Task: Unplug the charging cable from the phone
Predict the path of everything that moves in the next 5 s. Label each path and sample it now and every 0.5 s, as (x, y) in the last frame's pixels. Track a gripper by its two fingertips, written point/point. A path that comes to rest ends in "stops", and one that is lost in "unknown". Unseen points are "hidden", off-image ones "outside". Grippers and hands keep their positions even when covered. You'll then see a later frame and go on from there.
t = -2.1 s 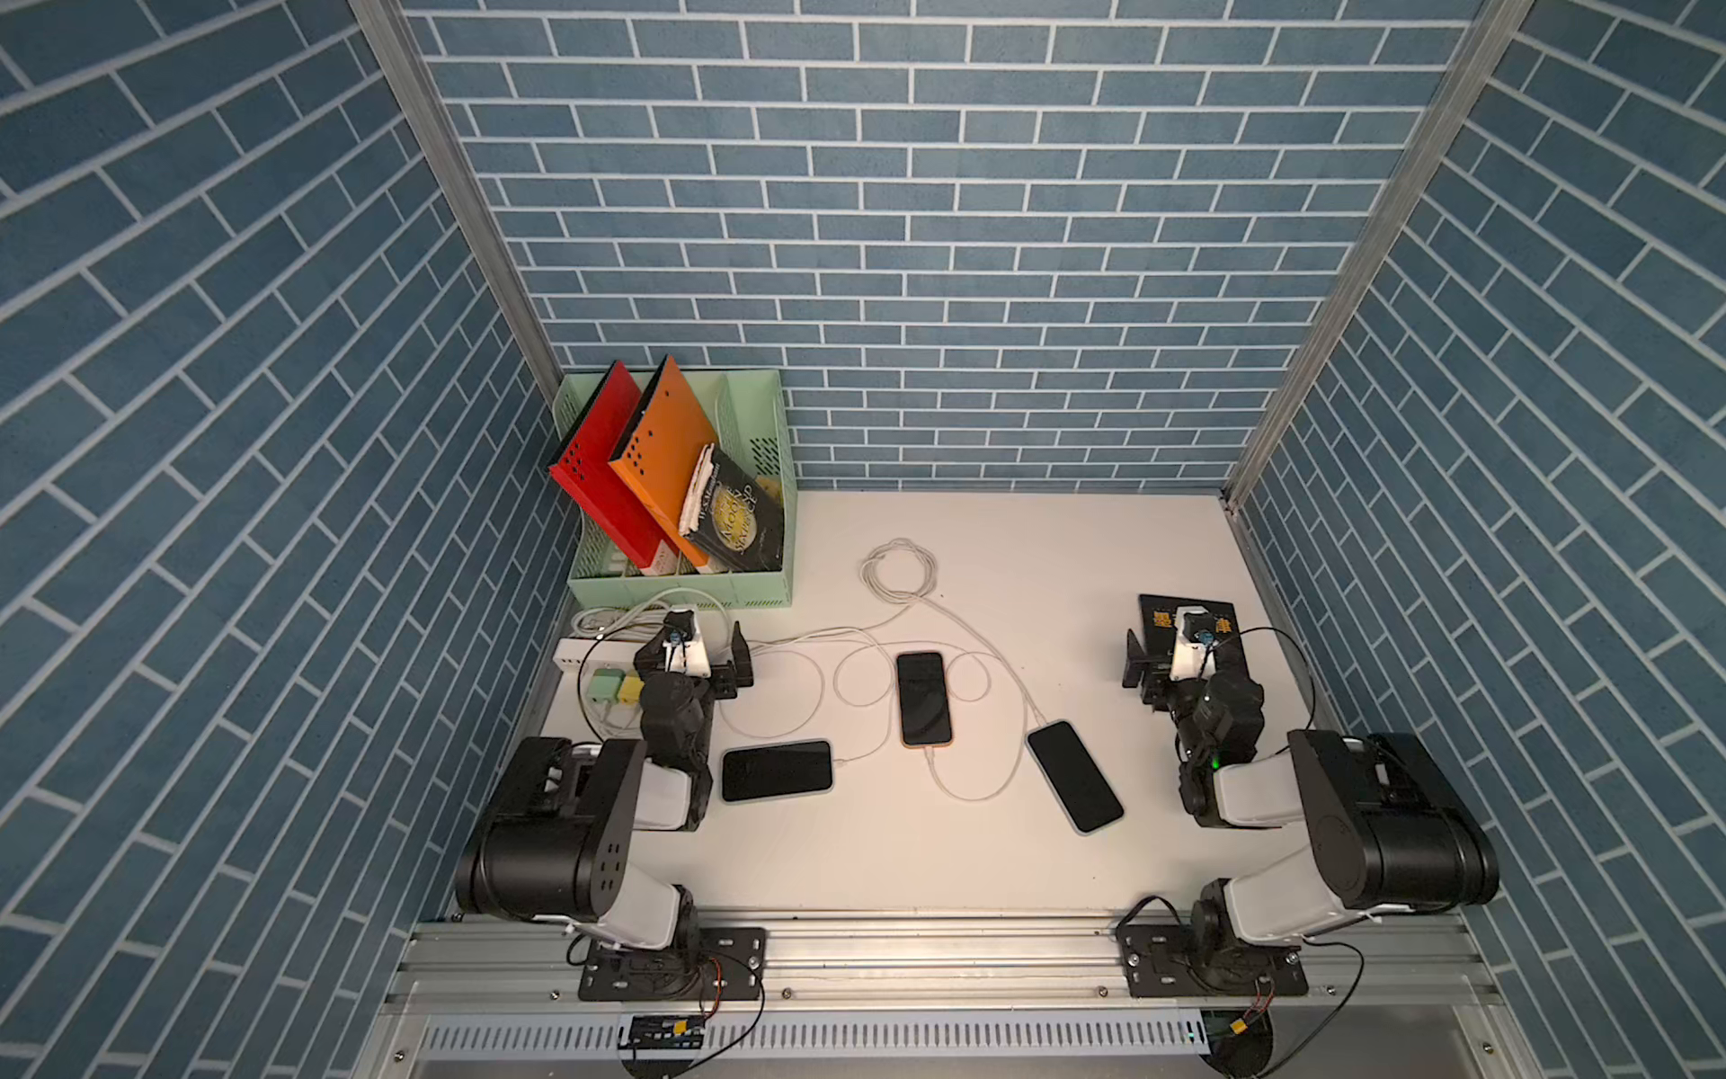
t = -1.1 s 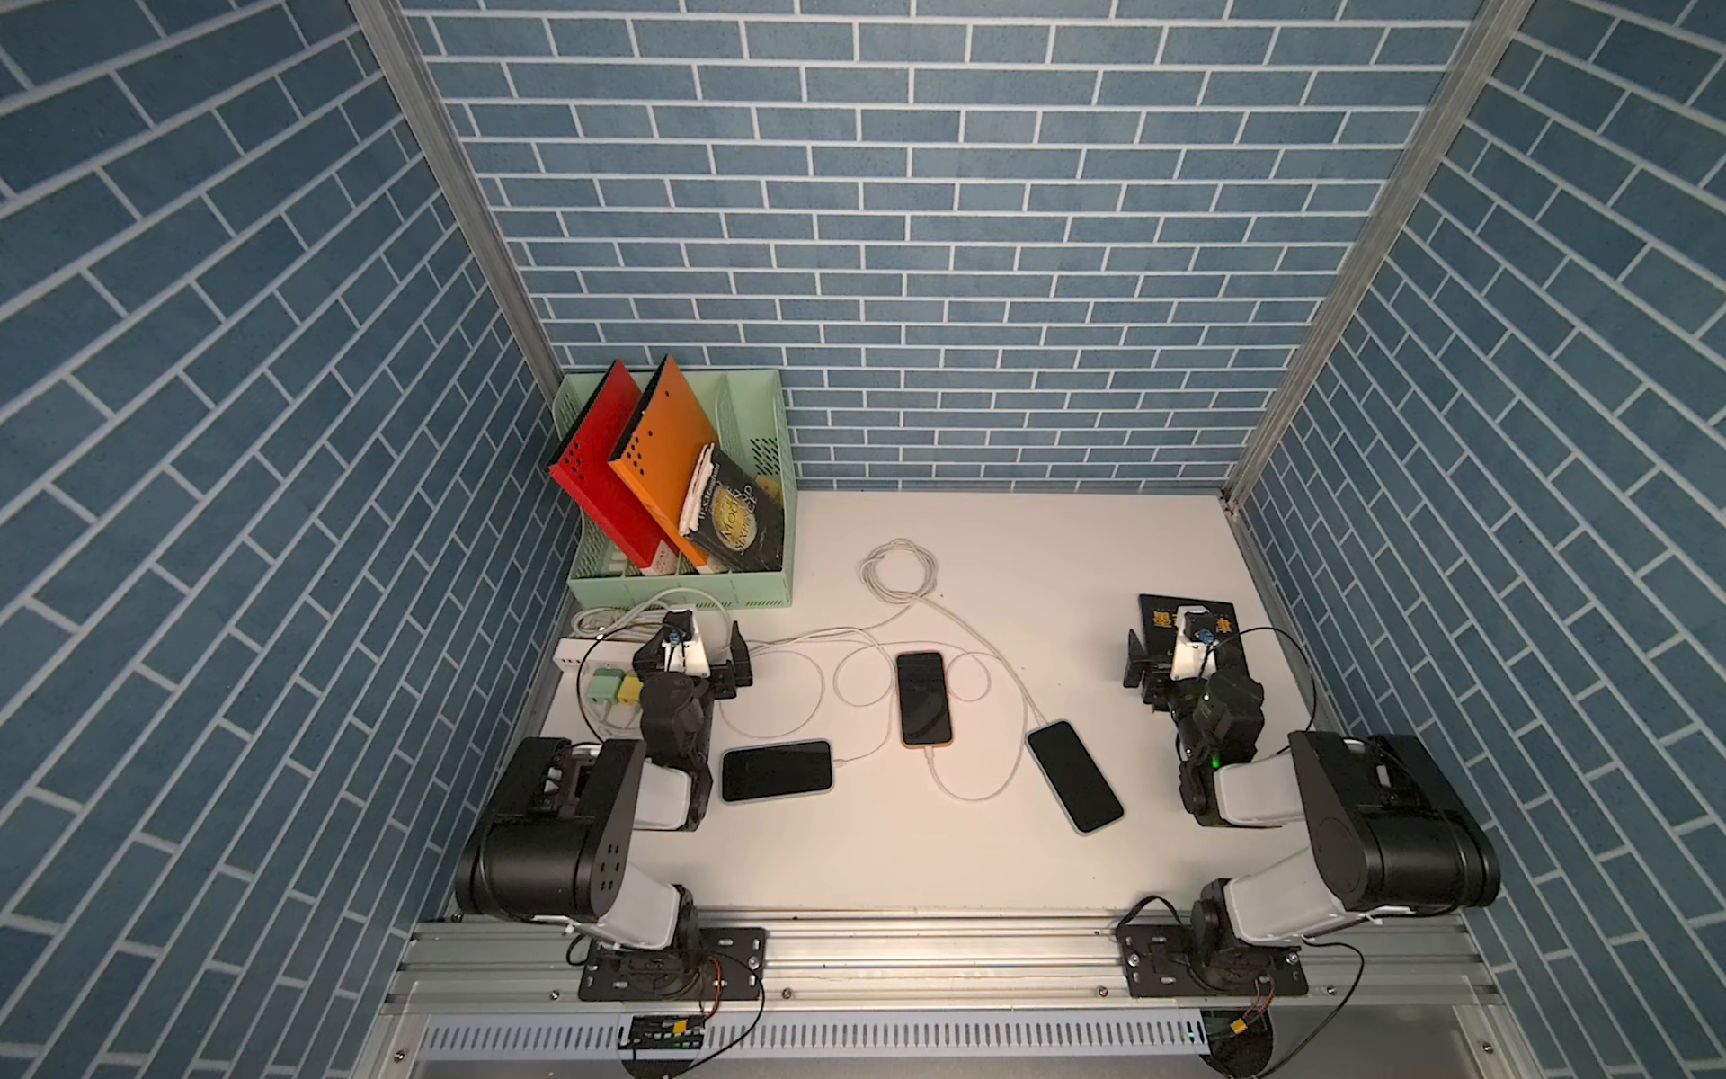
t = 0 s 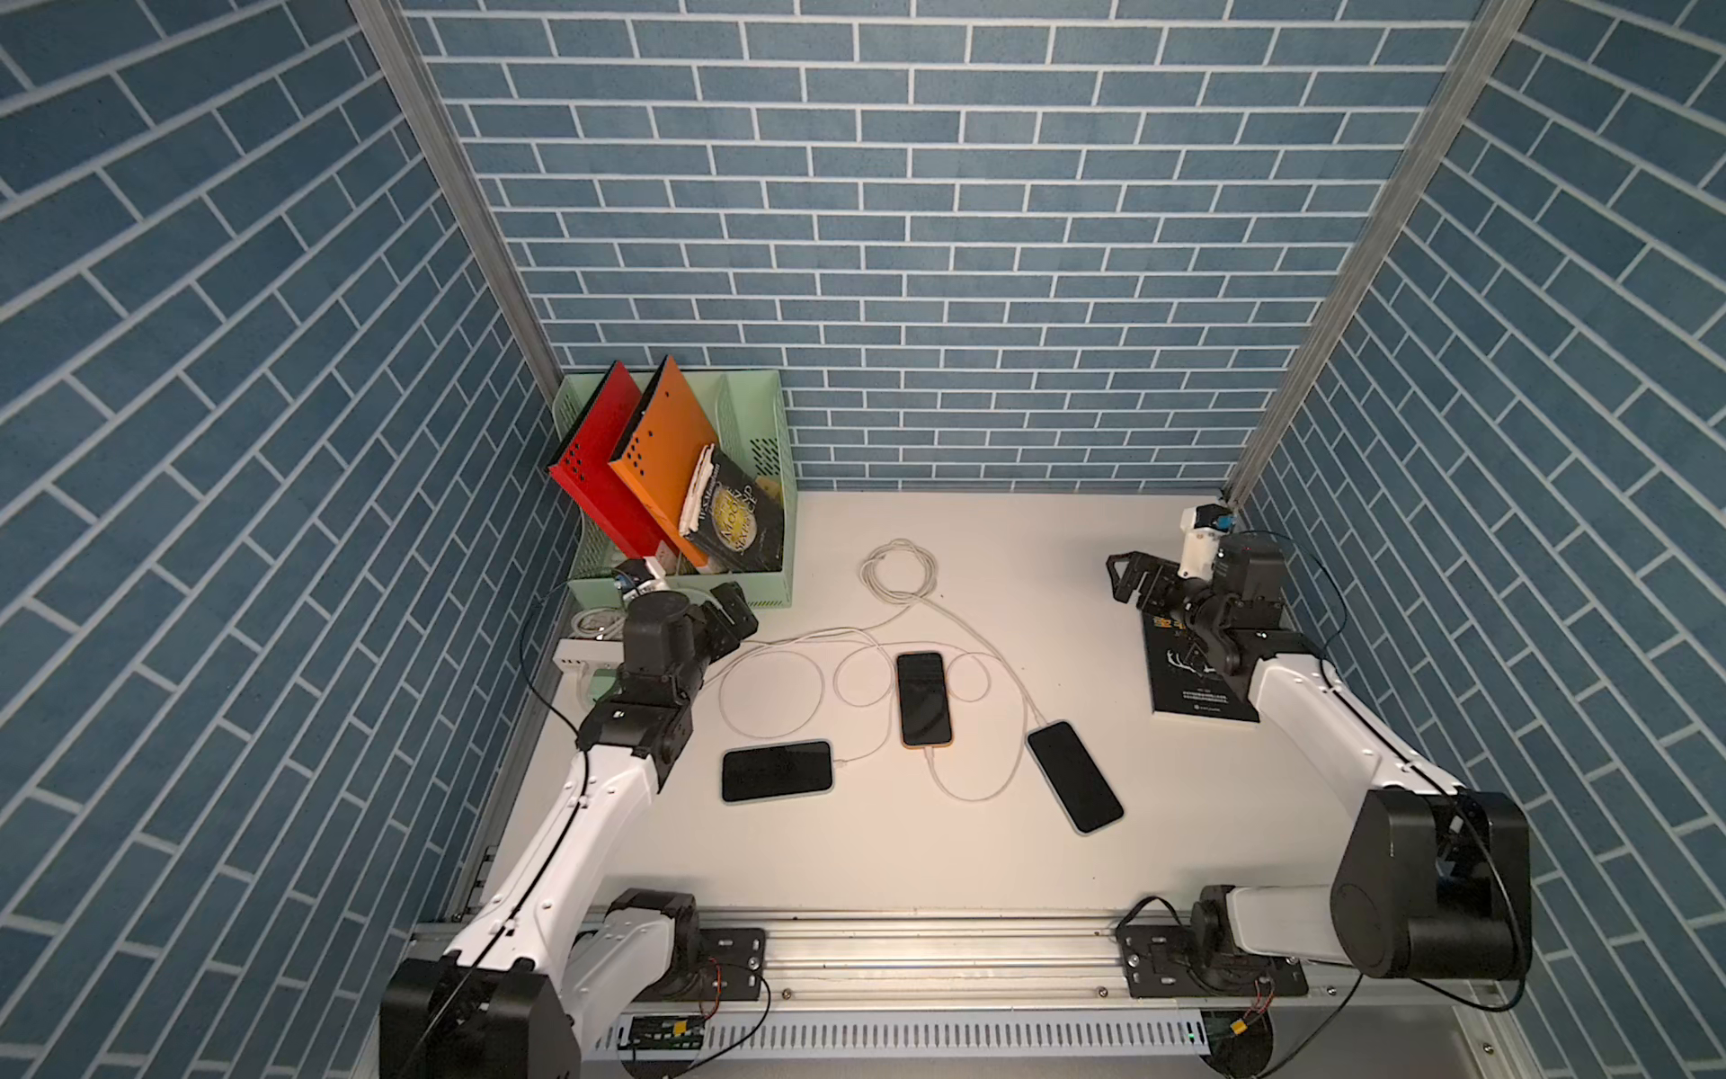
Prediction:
phone with pale blue case: (777, 771) (777, 771) (777, 771) (777, 771) (777, 771) (780, 767) (786, 759) (792, 751) (802, 742) (813, 731) (821, 725)
robot's left gripper: (680, 621)/(739, 587) (724, 704)/(778, 663) (748, 773)/(797, 724) (766, 787)/(812, 734) (770, 794)/(813, 737) (770, 800)/(812, 741) (762, 817)/(807, 757) (761, 785)/(810, 733) (784, 730)/(838, 693) (796, 728)/(853, 694) (803, 741)/(860, 713)
robot's right gripper: (1108, 560)/(1162, 575) (1018, 598)/(1072, 604) (962, 604)/(1014, 604) (957, 608)/(1008, 608) (956, 611)/(1008, 611) (964, 619)/(1016, 619) (965, 618)/(1016, 619) (973, 614)/(1025, 617) (989, 621)/(1041, 626) (996, 621)/(1049, 627) (1000, 627)/(1052, 633)

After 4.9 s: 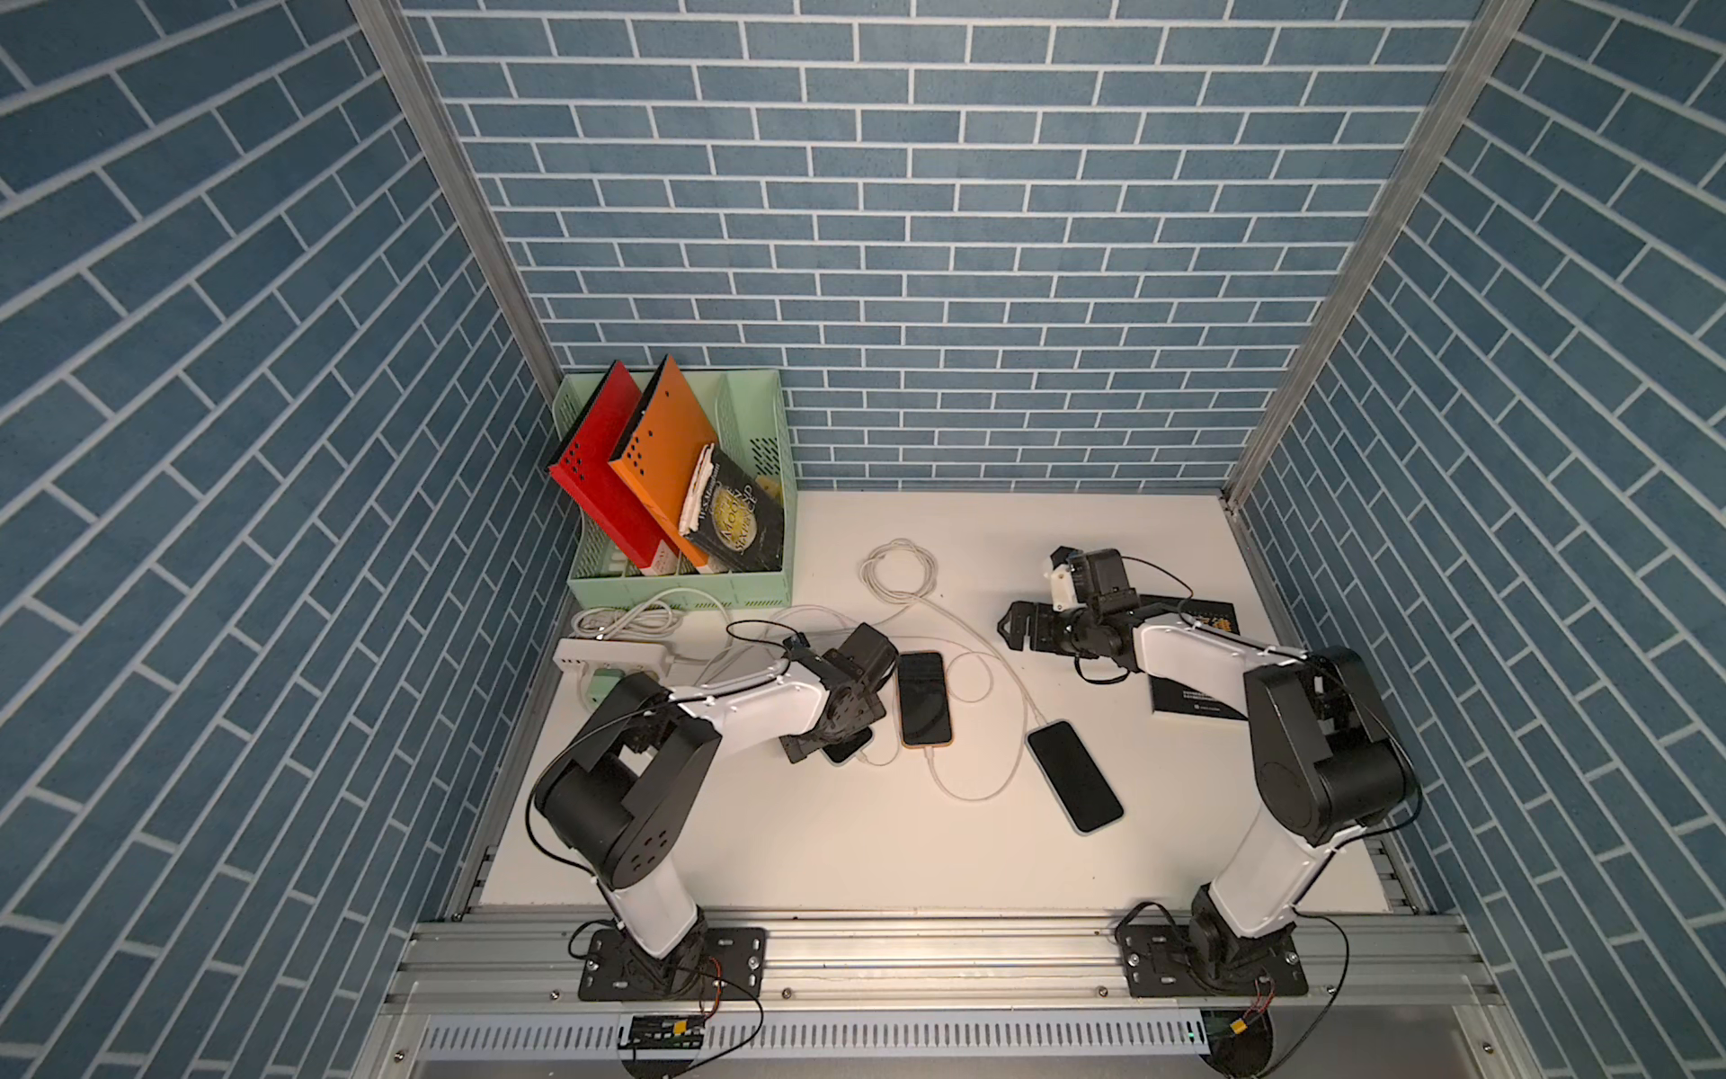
phone with pale blue case: (823, 723) (814, 732) (810, 734) (807, 734) (808, 728) (816, 695) (824, 651) hidden hidden hidden hidden
robot's left gripper: (802, 739)/(860, 710) (800, 745)/(851, 720) (785, 753)/(843, 726) (791, 746)/(838, 723) (790, 744)/(838, 722) (790, 711)/(840, 693) (804, 644)/(856, 626) (806, 623)/(858, 608) (808, 616)/(860, 599) stops
robot's right gripper: (1000, 626)/(1052, 633) (1002, 632)/(1054, 639) (1001, 631)/(1053, 638) (1001, 631)/(1053, 638) (1000, 632)/(1052, 639) (995, 631)/(1047, 637) (967, 622)/(1009, 621) (925, 644)/(951, 633) (886, 665)/(904, 651) (861, 664)/(877, 650) (854, 662)/(866, 652)

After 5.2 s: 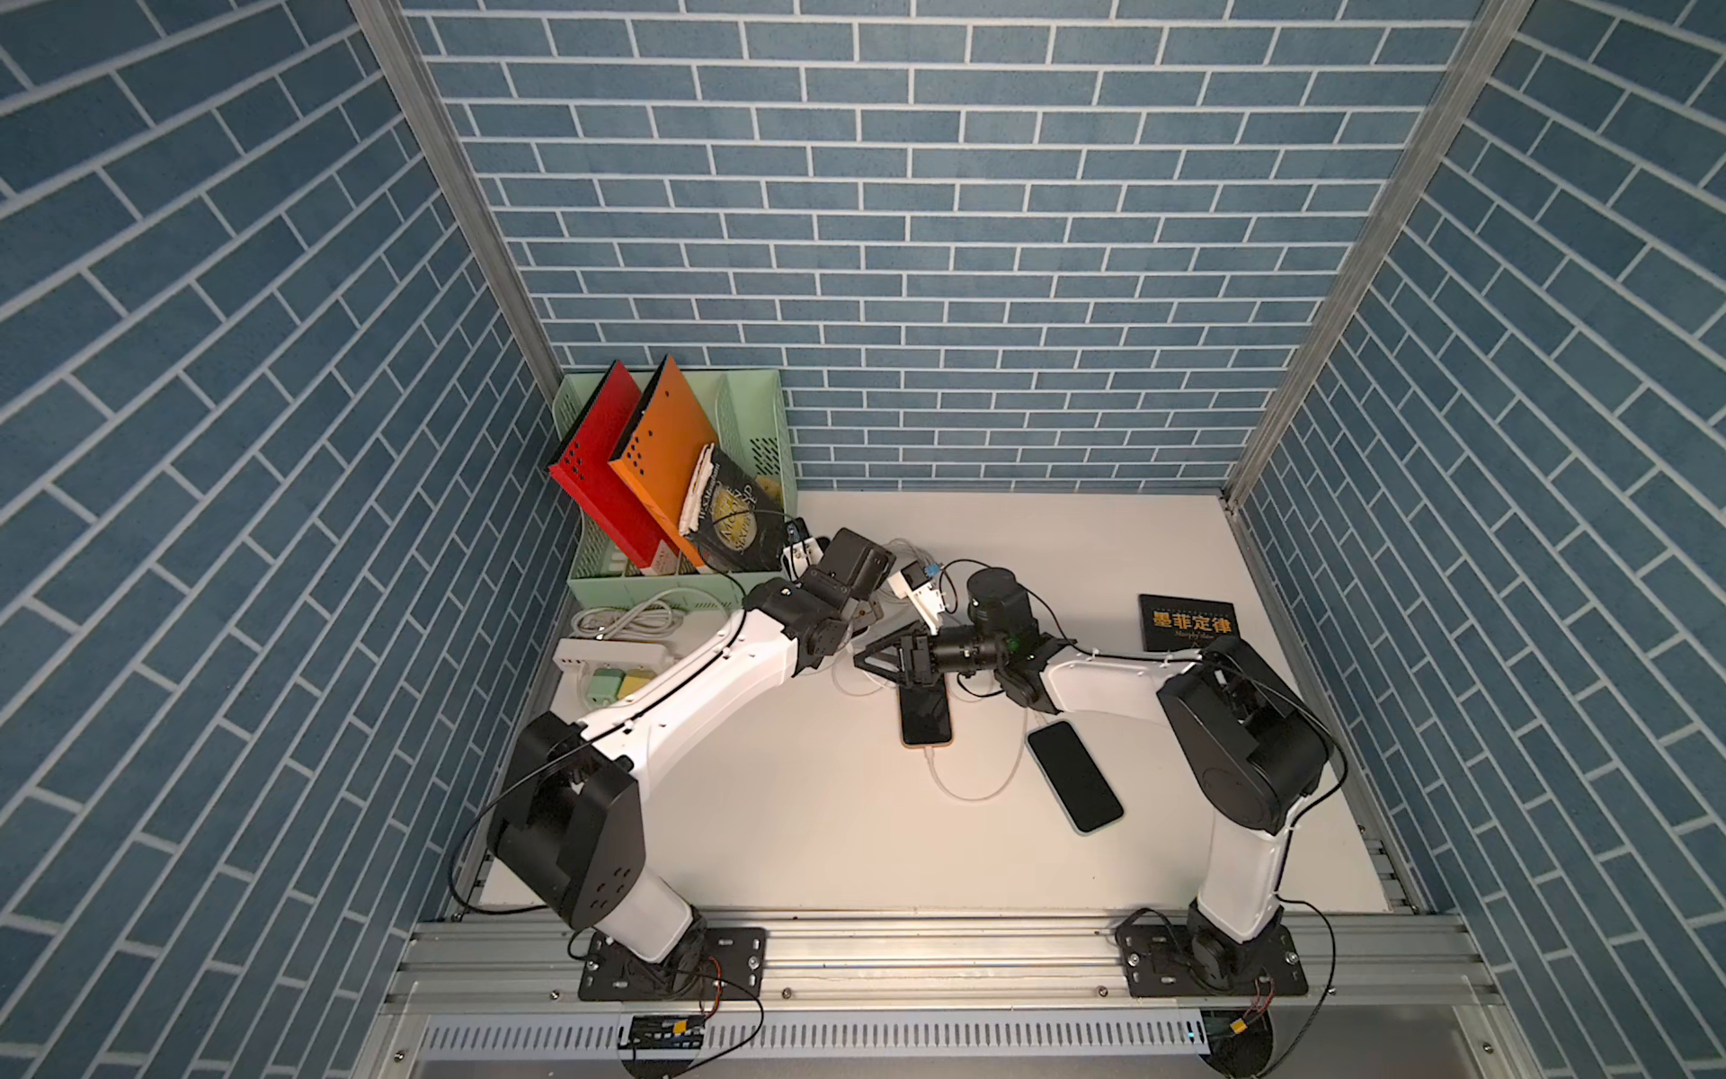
phone with pale blue case: hidden hidden hidden hidden hidden hidden hidden hidden (765, 678) (773, 711) (783, 740)
white charging cable: (801, 666) (800, 666) (798, 666) (798, 666) (798, 666) (798, 666) (804, 661) (833, 637) stops
robot's left gripper: (804, 613)/(856, 592) (799, 621)/(849, 595) (792, 619)/(840, 591) (791, 619)/(838, 590) (789, 618)/(835, 588) (765, 609)/(810, 576) (744, 624)/(789, 590) (736, 666)/(782, 633) (744, 680)/(793, 652) (753, 719)/(803, 695) (763, 758)/(814, 741)
robot's right gripper: (854, 662)/(865, 652) (849, 663)/(859, 653) (850, 663)/(856, 659) (848, 663)/(852, 660) (847, 661)/(847, 660) (847, 663)/(847, 662) (867, 634)/(867, 633) (980, 563)/(981, 564) (1010, 597)/(1012, 598) (1012, 595)/(1036, 613) (1021, 598)/(1049, 614)

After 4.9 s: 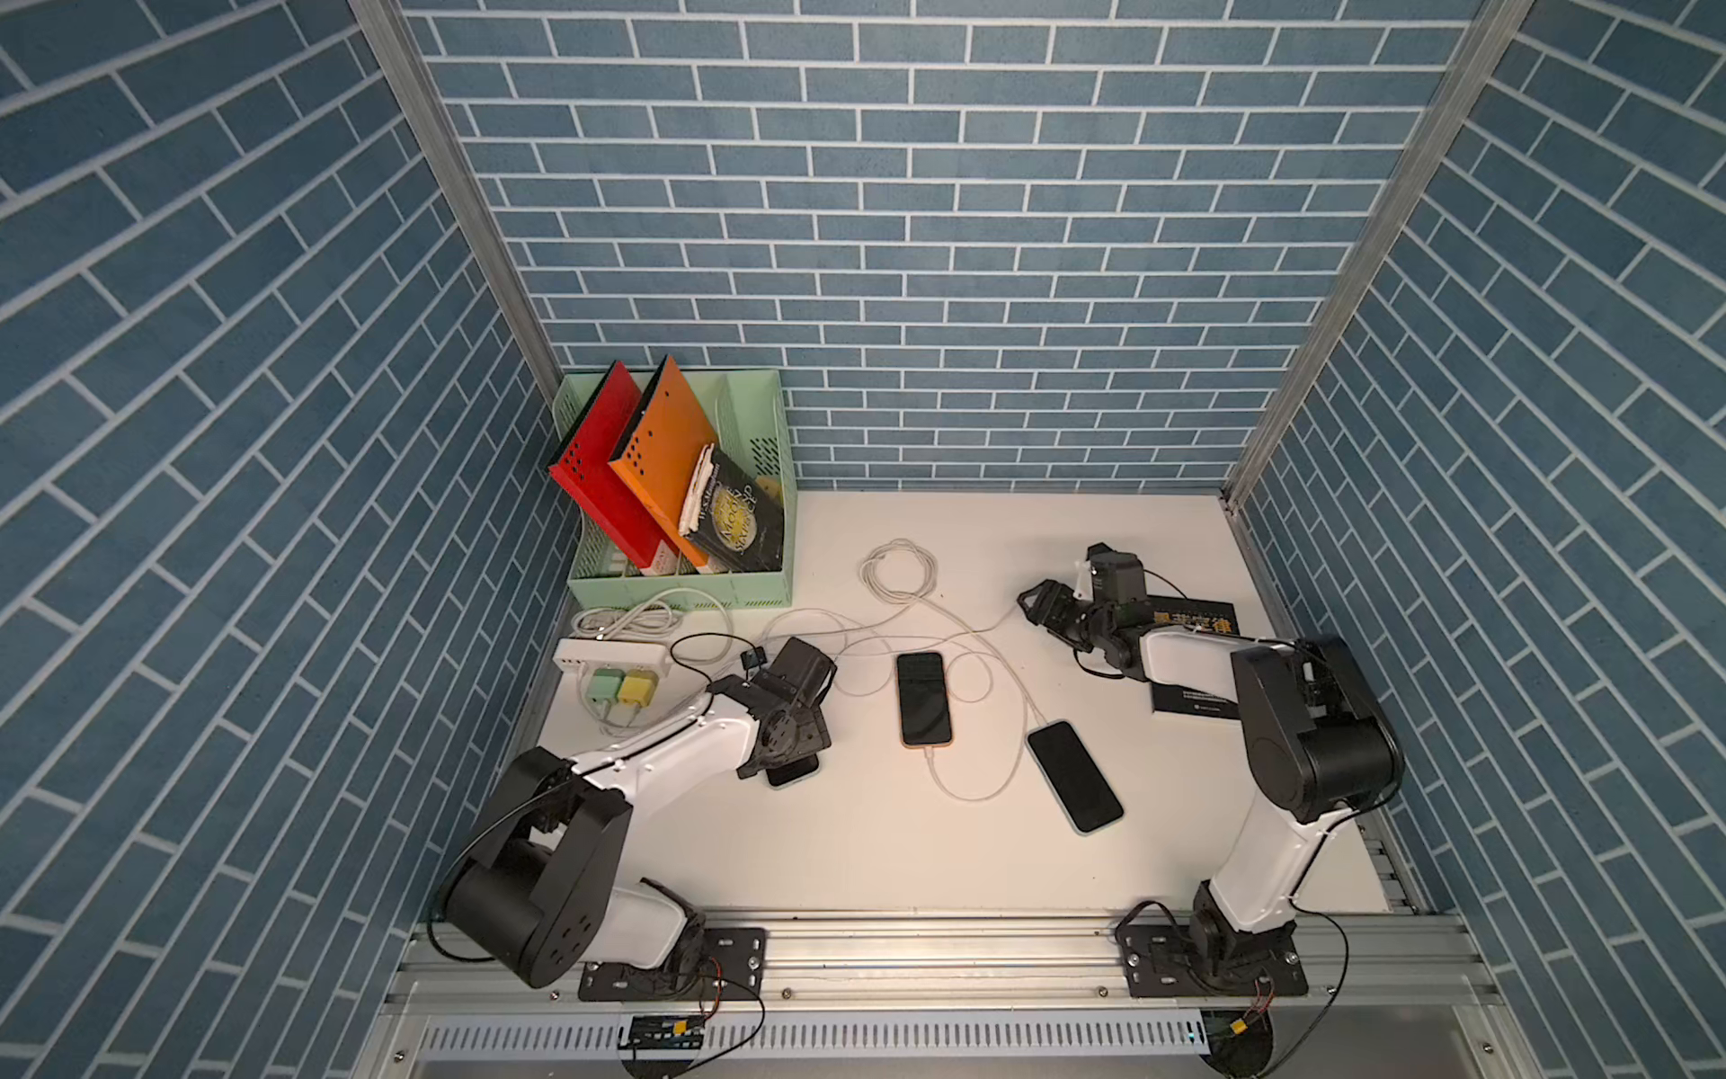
phone with pale blue case: (779, 739) (797, 745) (814, 751) stops
robot's left gripper: (760, 752)/(811, 734) (786, 768)/(839, 760) (782, 772)/(849, 767) (818, 708)/(884, 701) (878, 691)/(944, 689) (891, 710)/(955, 709) (897, 709)/(955, 707) (895, 708)/(951, 706) (900, 710)/(949, 709) (899, 705)/(949, 704) (906, 671)/(957, 669)
robot's right gripper: (1019, 598)/(1046, 615) (1023, 611)/(1052, 627) (1021, 616)/(1051, 631) (1020, 615)/(1064, 636) (1039, 639)/(1091, 661) (1048, 650)/(1099, 673) (1051, 651)/(1102, 674) (1051, 653)/(1102, 675) (1050, 654)/(1100, 676) (1051, 653)/(1100, 675) (1043, 640)/(1087, 658)

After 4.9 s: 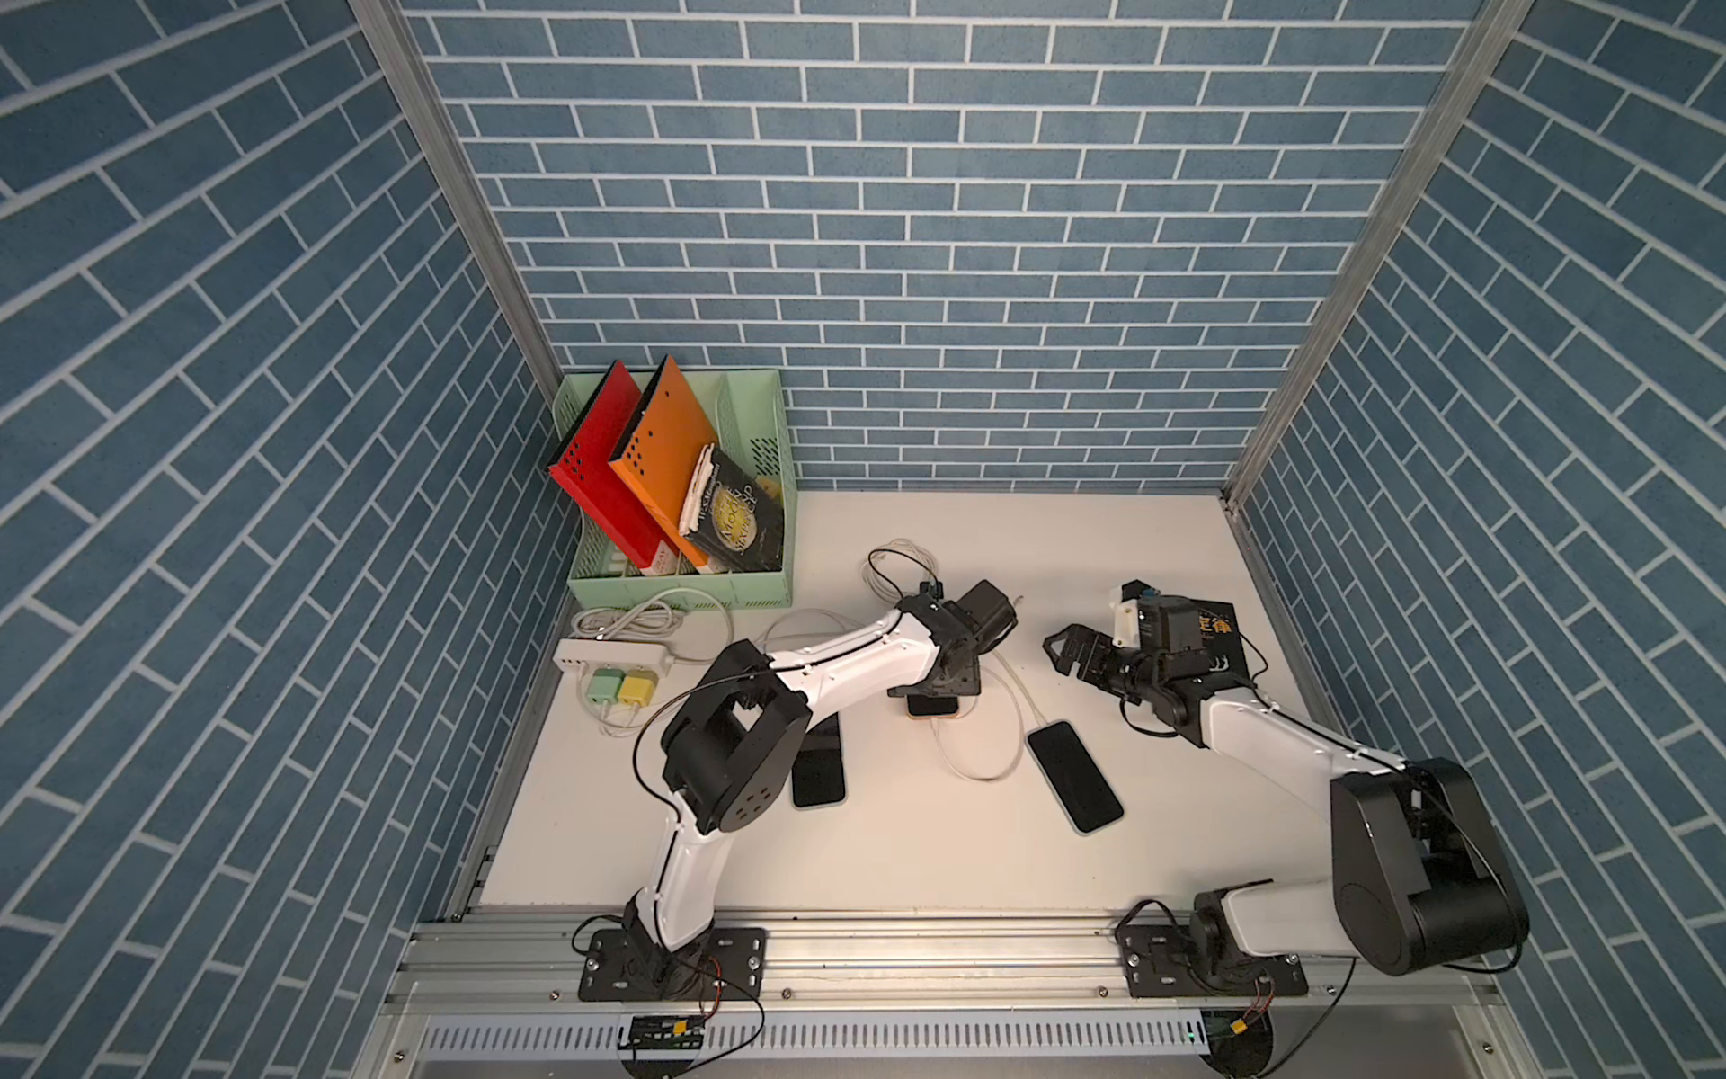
phone with orange case: (930, 672) (936, 645) (938, 636) (937, 632) (933, 631) (926, 627) stops
robot's left gripper: (905, 678)/(955, 677) (912, 652)/(963, 647) (912, 642)/(963, 632) (914, 640)/(964, 628) (910, 638)/(960, 623) (905, 635)/(954, 618) (900, 633)/(948, 615) stops
robot's right gripper: (1046, 643)/(1093, 663) (1019, 655)/(1050, 660) (985, 700)/(1005, 693) (958, 703)/(973, 697) (950, 695)/(963, 690) (948, 691)/(950, 690) stops

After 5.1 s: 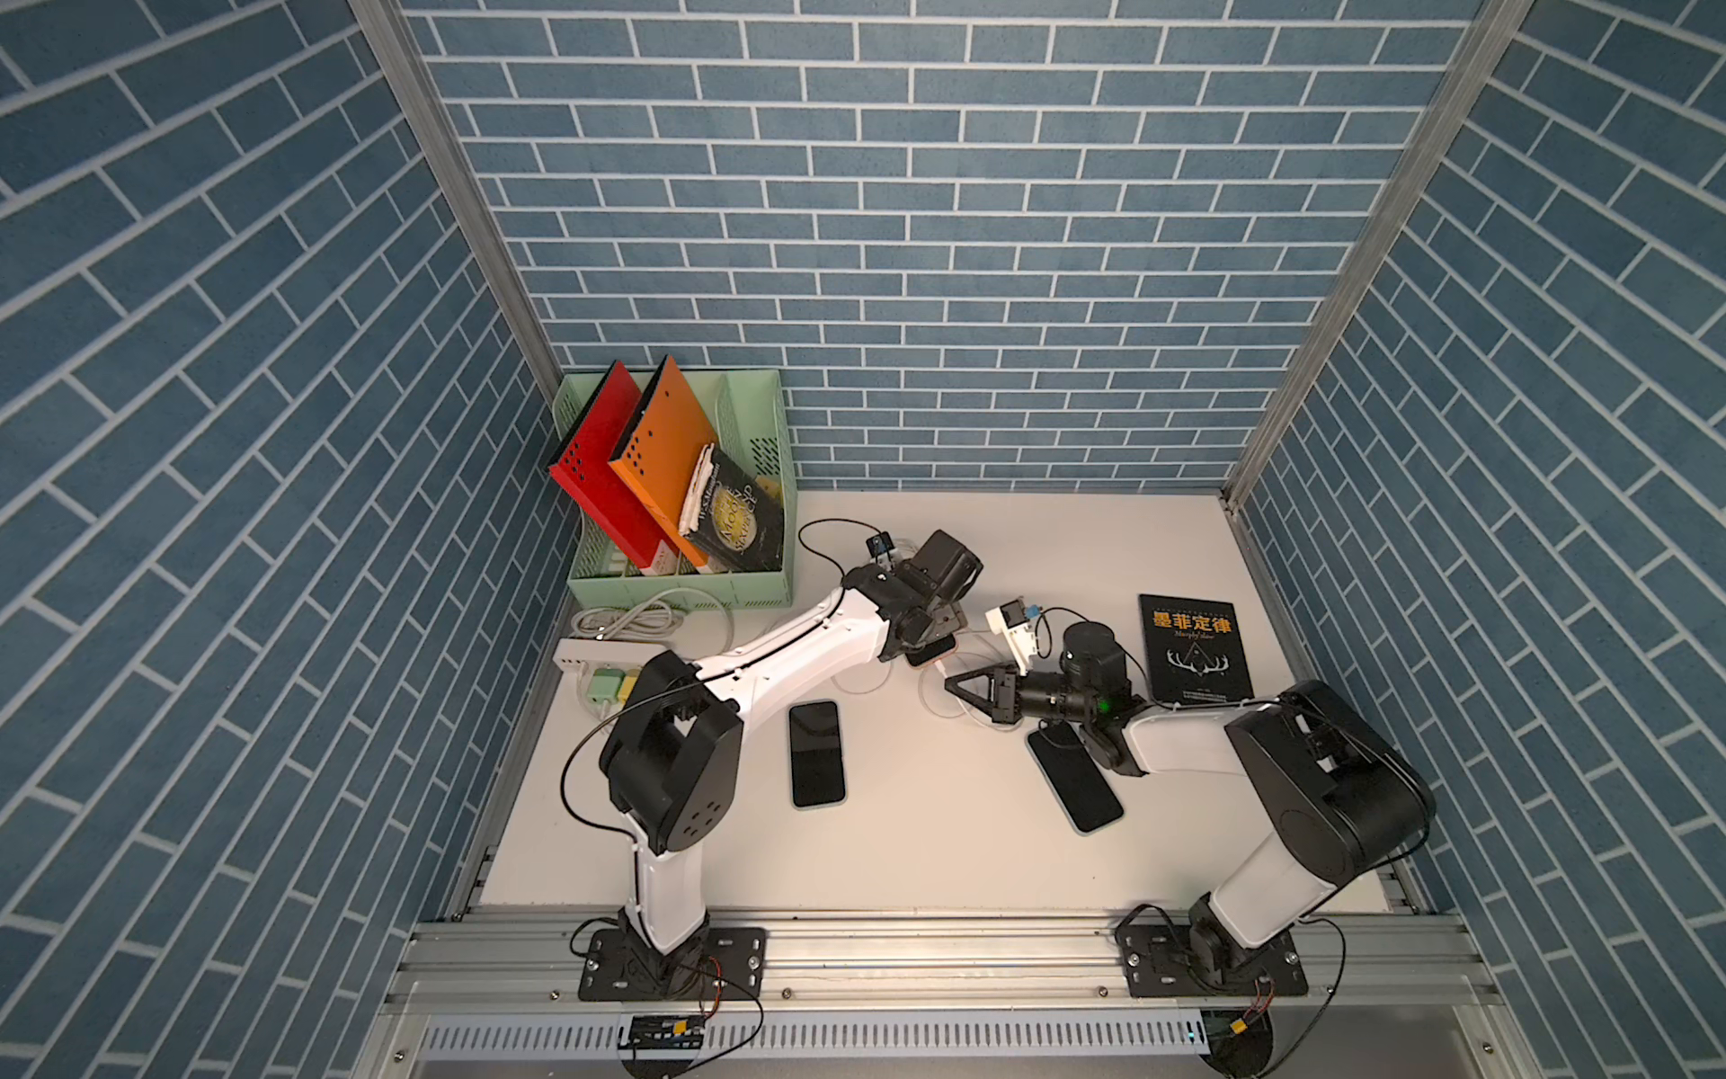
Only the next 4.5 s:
phone with orange case: (912, 623) (895, 610) (885, 612) (871, 628) (866, 639) (871, 648) (876, 661) (881, 674) (889, 711) (899, 748)
robot's left gripper: (893, 630)/(941, 609) (875, 619)/(922, 596) (864, 622)/(911, 600) (848, 638)/(896, 617) (841, 644)/(891, 627) (846, 656)/(897, 642) (854, 668)/(905, 659) (859, 680)/(911, 676) (867, 726)/(920, 727) (874, 764)/(928, 760)
robot's right gripper: (947, 684)/(947, 684) (946, 691)/(947, 691) (954, 662)/(954, 662) (1016, 570)/(1018, 570) (1066, 543)/(1068, 544) (1092, 541)/(1094, 542) (1090, 558)/(1103, 569) (1101, 548)/(1126, 570) (1098, 581)/(1125, 603) (1095, 601)/(1124, 623)

